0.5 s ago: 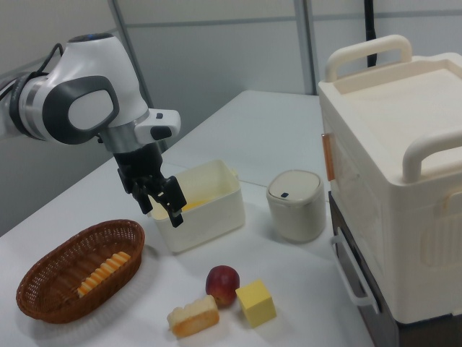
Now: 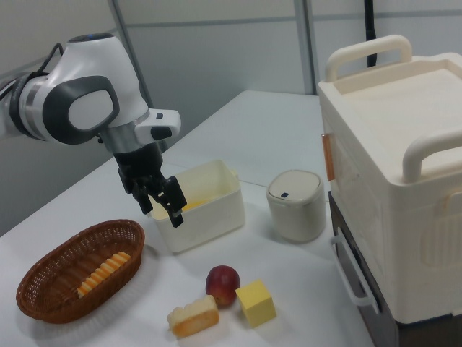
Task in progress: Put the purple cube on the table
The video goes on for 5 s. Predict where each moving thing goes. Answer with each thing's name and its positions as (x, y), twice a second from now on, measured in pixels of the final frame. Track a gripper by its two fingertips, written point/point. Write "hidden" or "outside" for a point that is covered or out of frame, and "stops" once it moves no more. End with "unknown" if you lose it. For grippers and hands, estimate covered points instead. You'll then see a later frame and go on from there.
purple cube: hidden hidden hidden hidden hidden hidden hidden hidden (300, 346) (290, 341) (279, 336)
gripper: (178, 223)/(151, 212) (208, 237)/(177, 223) (261, 300)/(221, 277) outside outside outside outside outside outside (282, 312)/(261, 300) (256, 291)/(226, 279)

